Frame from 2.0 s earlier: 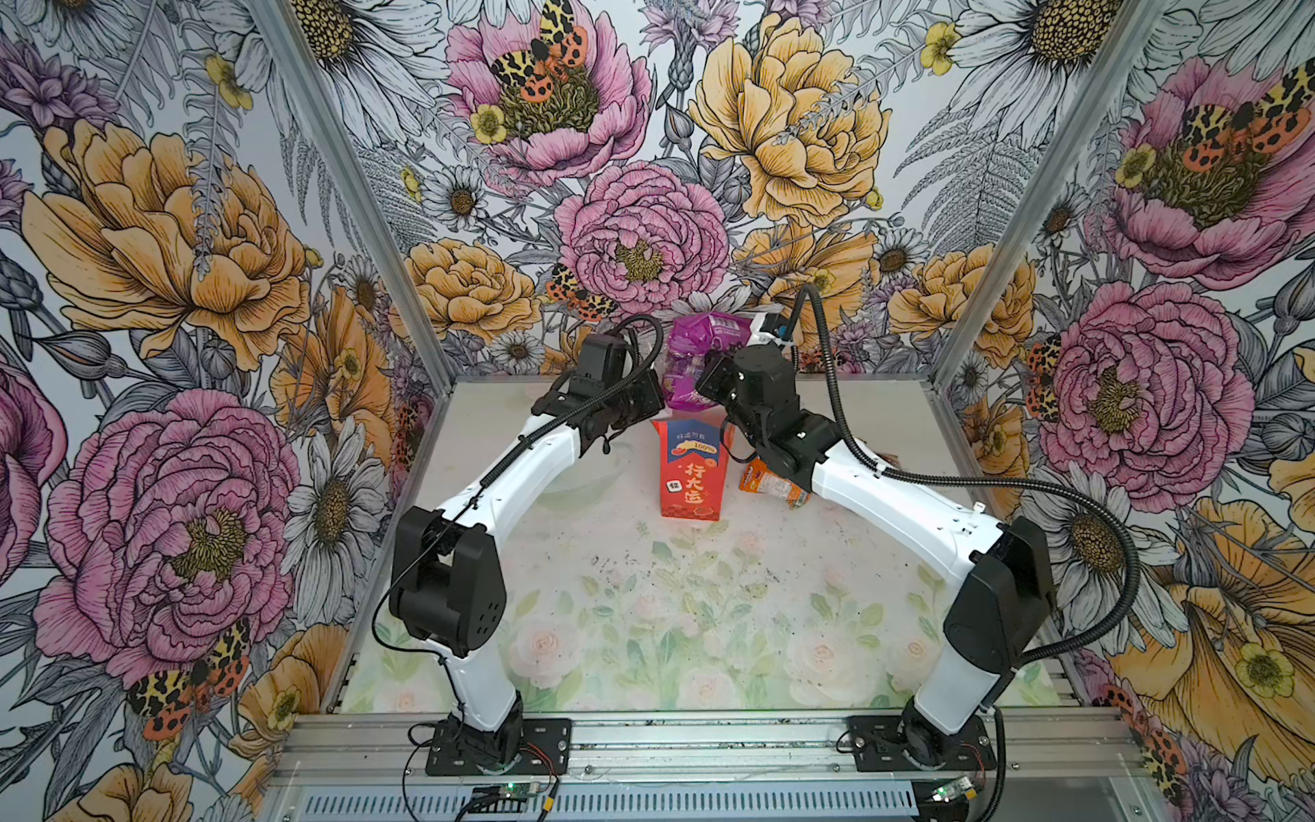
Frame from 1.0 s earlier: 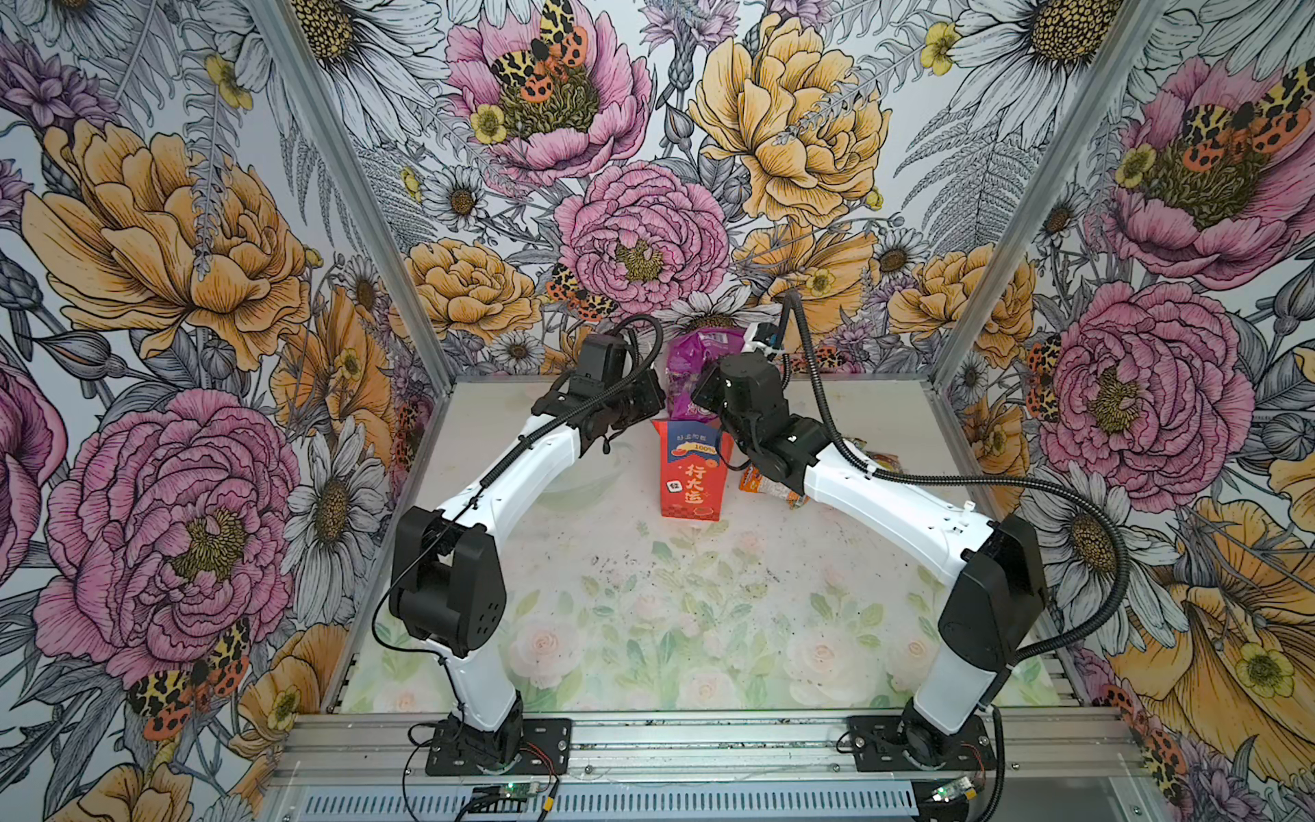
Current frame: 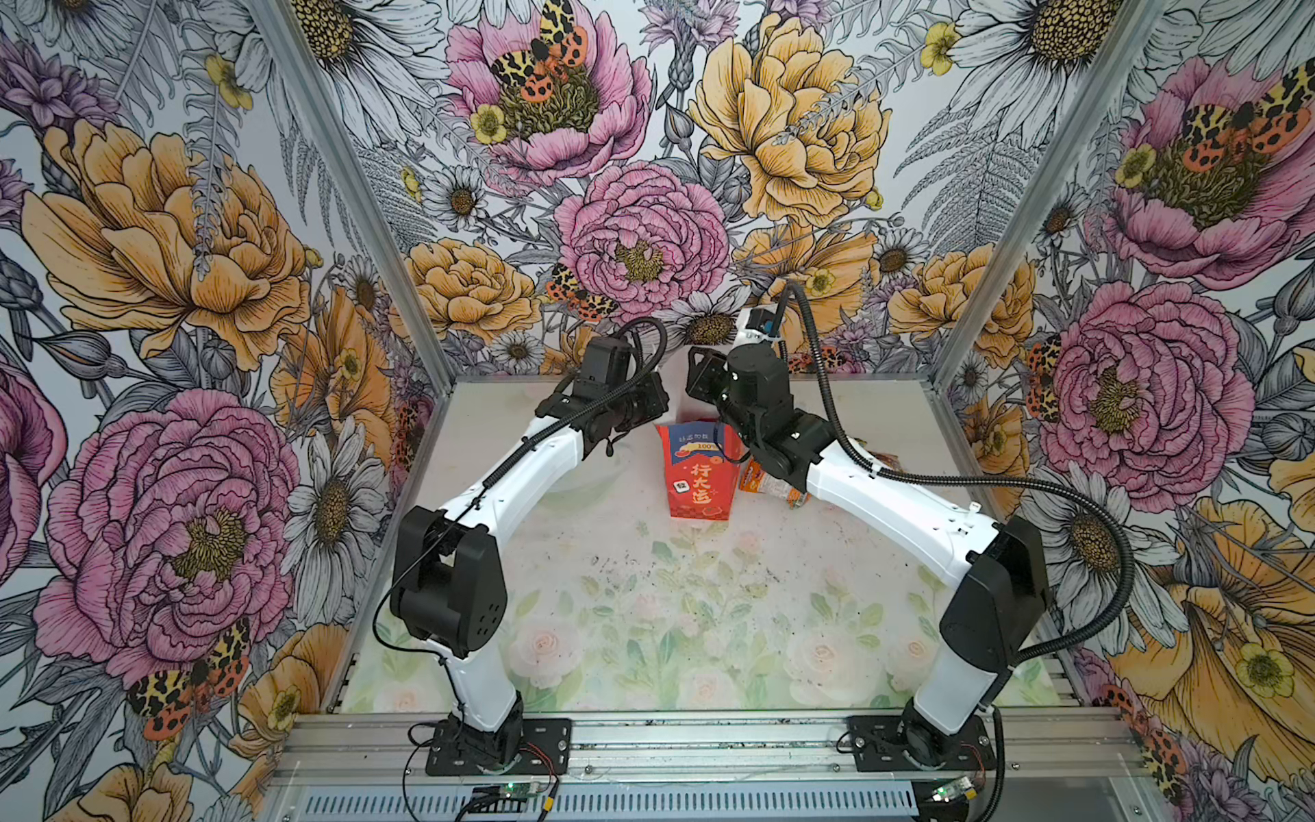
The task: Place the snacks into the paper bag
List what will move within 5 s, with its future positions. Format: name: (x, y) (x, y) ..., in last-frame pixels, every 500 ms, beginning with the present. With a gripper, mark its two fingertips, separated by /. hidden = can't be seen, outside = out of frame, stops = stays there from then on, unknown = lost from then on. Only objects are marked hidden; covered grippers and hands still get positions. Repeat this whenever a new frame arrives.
robot's right gripper: (695, 350)/(706, 355) (733, 330)/(750, 332) (753, 405)/(784, 385) (785, 480)/(814, 446) (801, 504)/(821, 467) (797, 491)/(812, 457) (797, 484)/(809, 451) (786, 483)/(796, 452) (779, 486)/(787, 458) (780, 487)/(785, 473) (789, 488)/(789, 488)

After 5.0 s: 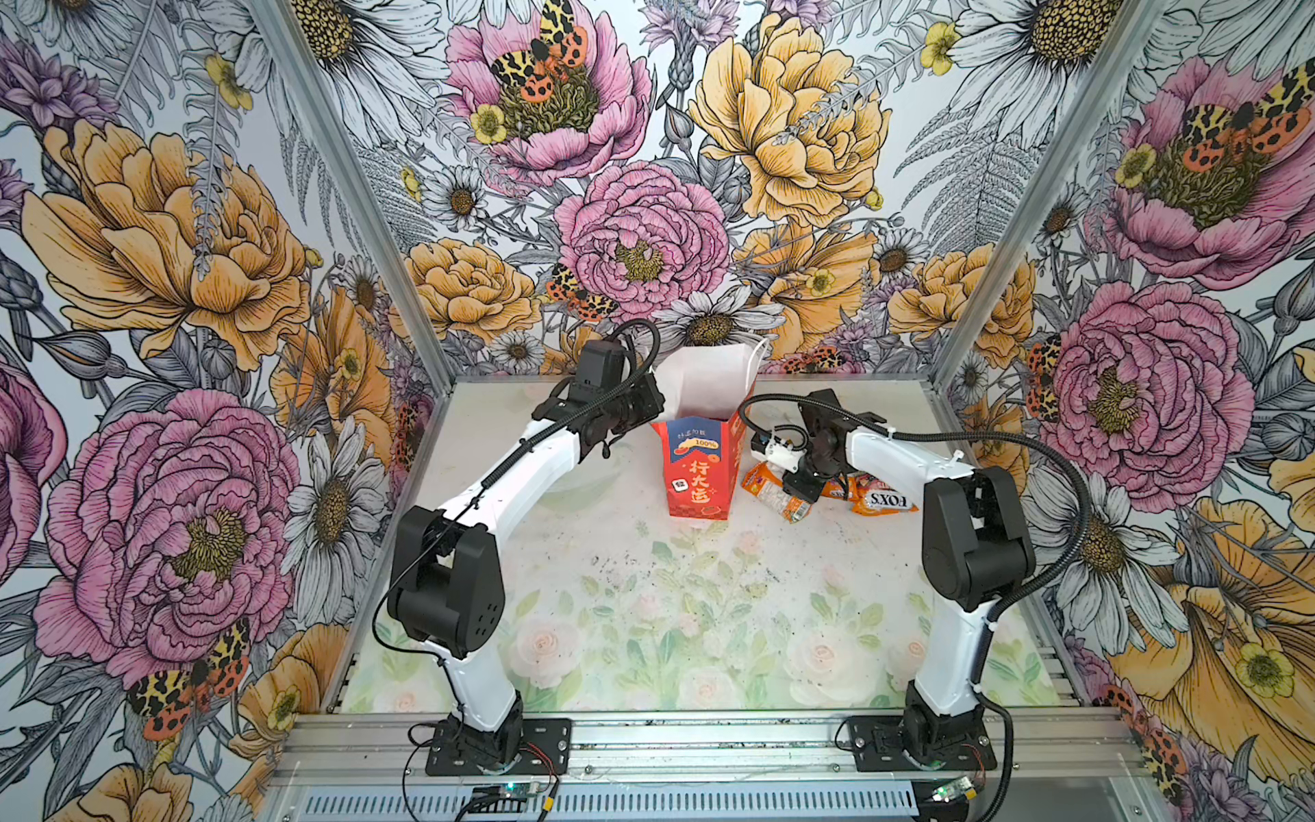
orange snack packet: (783, 483) (794, 501) (800, 515) (804, 509) (805, 507) (805, 506) (805, 506) (805, 505) (803, 503) (801, 502) (806, 480)
robot's right gripper: (789, 488)/(789, 488) (796, 495)/(796, 495) (799, 517)/(799, 517) (804, 511)/(804, 511) (804, 502)/(804, 502) (806, 500)/(806, 500) (792, 500)/(829, 507) (787, 500)/(831, 510) (780, 506)/(821, 519) (791, 506)/(798, 508) (797, 491)/(801, 492)

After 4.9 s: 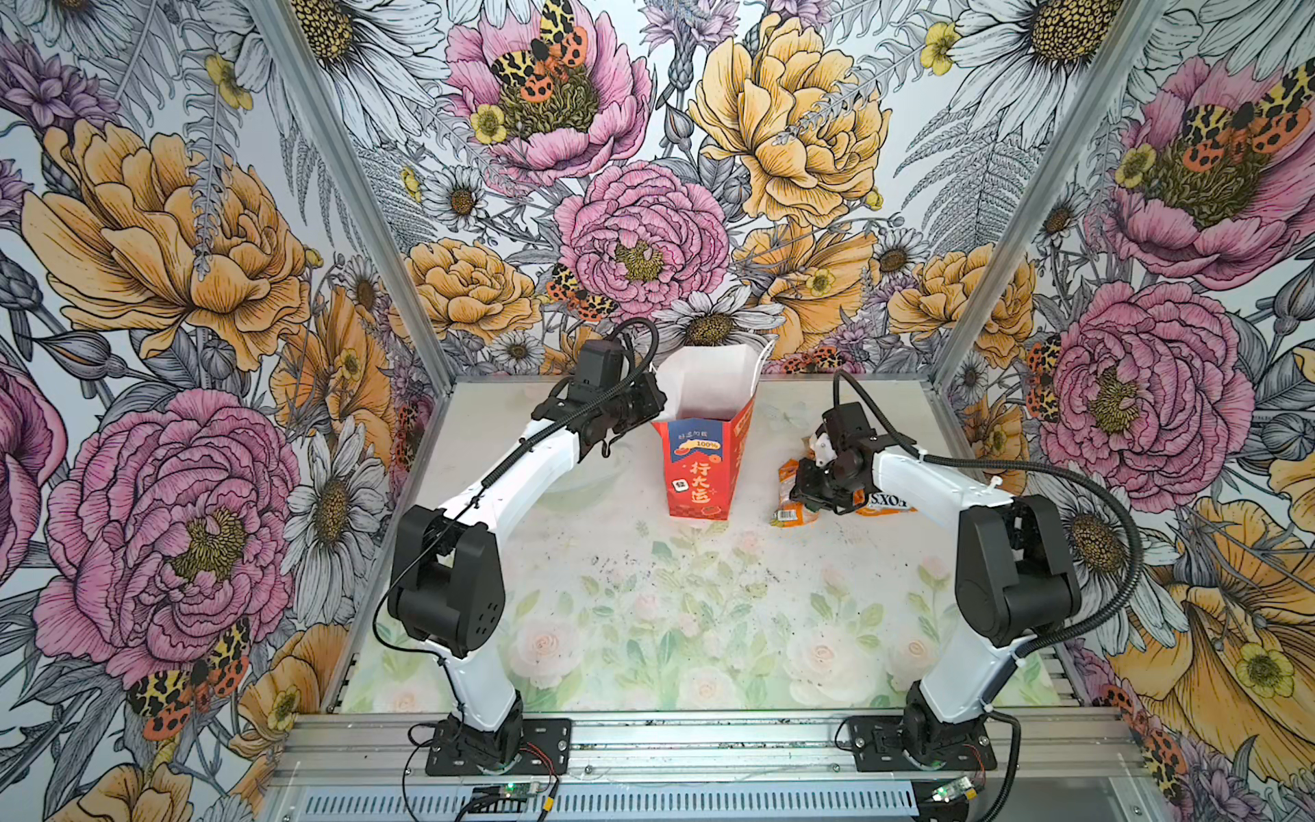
orange snack packet: (803, 493) (824, 390) (795, 257) (719, 302) (706, 335) (712, 344) (713, 350) (710, 357) (709, 366) (709, 373) (712, 377)
robot's right gripper: (795, 497)/(799, 498) (817, 395)/(821, 396) (774, 250)/(778, 251) (712, 306)/(716, 307) (697, 340)/(701, 341) (712, 348)/(716, 349) (714, 357)/(718, 357) (708, 364)/(712, 364) (711, 368)/(715, 368) (709, 380)/(713, 380) (718, 381)/(722, 381)

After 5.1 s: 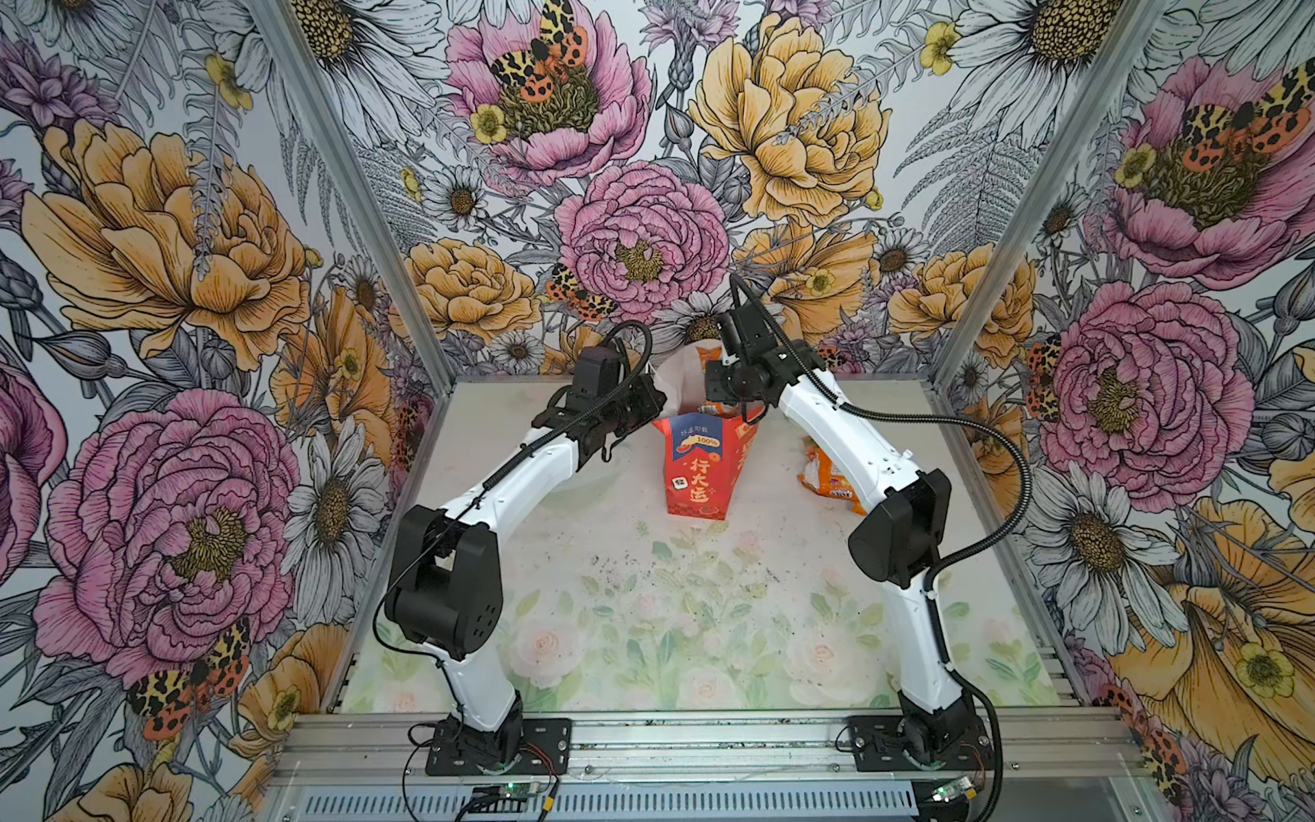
robot's right gripper: (720, 384)/(724, 384) (716, 378)/(720, 378) (708, 376)/(712, 376) (702, 373)/(717, 376) (698, 359)/(723, 362) (699, 338)/(732, 338) (793, 350)/(834, 355) (848, 425)/(893, 439) (825, 451)/(870, 465) (806, 457)/(849, 470) (779, 466)/(821, 475)

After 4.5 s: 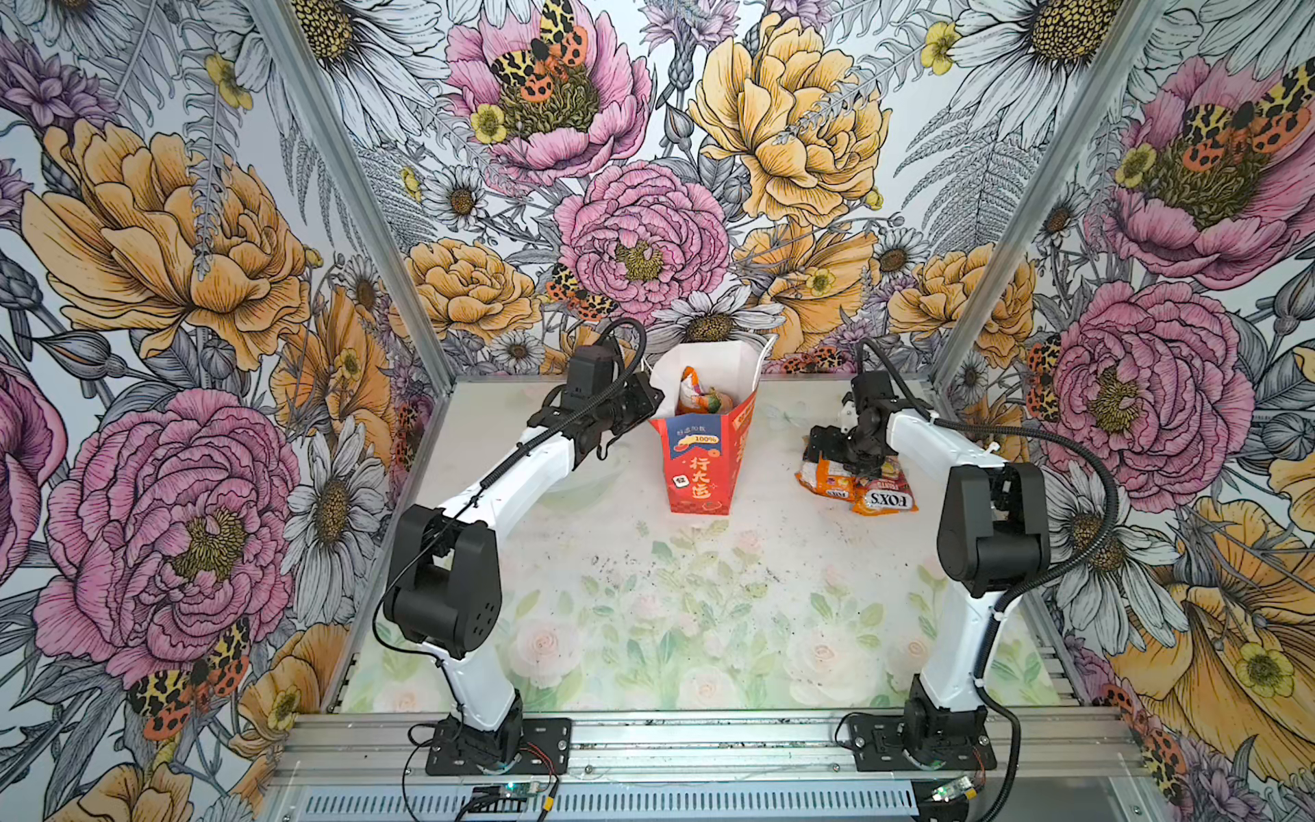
orange snack packet: (830, 466) (821, 464) (812, 461) (810, 460) (809, 460) (807, 460) (803, 460) (810, 439) (818, 405) (815, 307) (729, 291)
robot's right gripper: (804, 458)/(847, 470) (779, 468)/(821, 478) (782, 465)/(823, 485) (793, 445)/(829, 475) (793, 444)/(826, 477) (790, 445)/(821, 474) (797, 453)/(816, 469) (804, 458)/(810, 462) (819, 405)/(824, 409) (817, 290)/(823, 291) (729, 282)/(734, 281)

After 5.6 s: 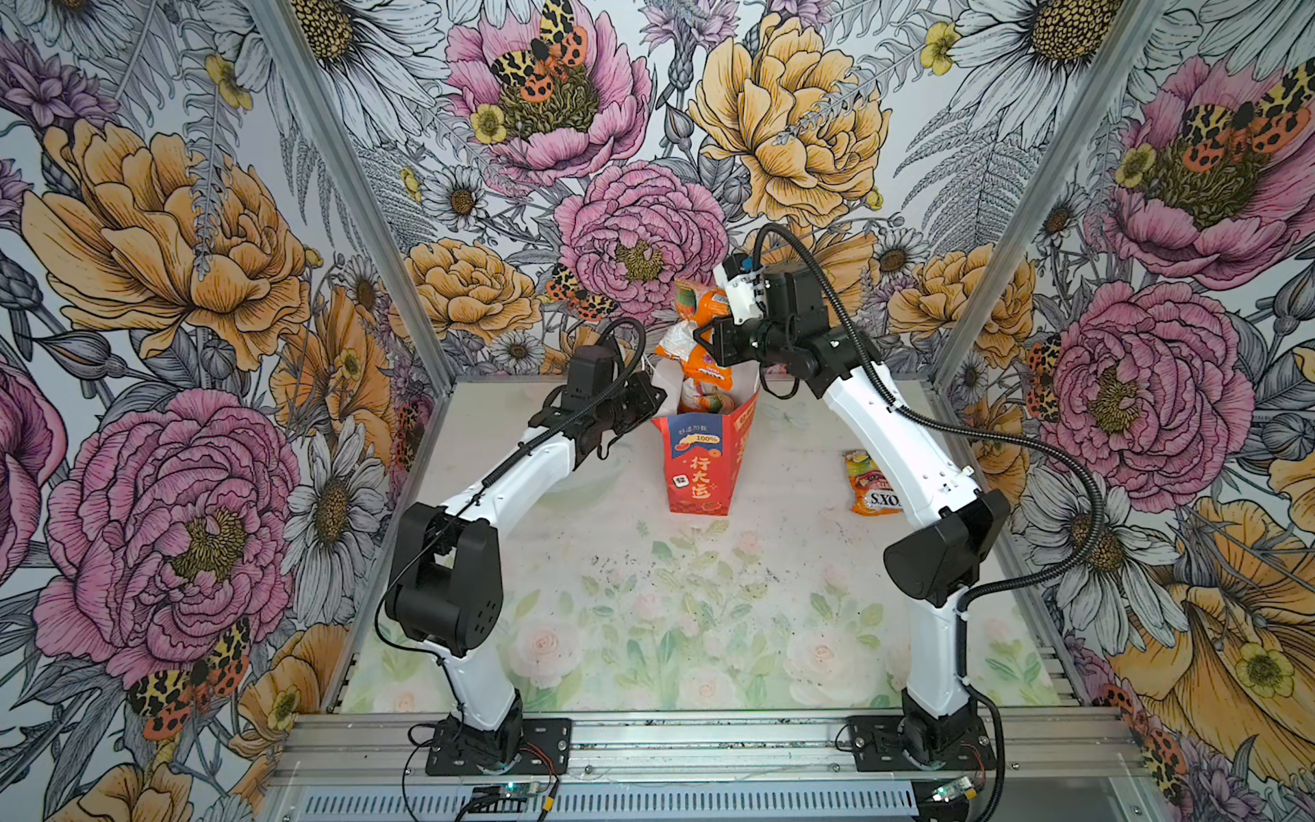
orange snack packet: (697, 337) (699, 359) (701, 363) (697, 371) (695, 379) (700, 386) (705, 394) (706, 399) (707, 408) (707, 417) hidden
robot's right gripper: (699, 334)/(705, 332) (703, 359)/(709, 357) (704, 362)/(709, 360) (701, 364)/(706, 362) (702, 383)/(707, 381) (705, 392)/(710, 391) (711, 396)/(716, 395) (708, 402)/(717, 399) (707, 405)/(717, 402) (703, 412)/(717, 407) (699, 413)/(720, 407)

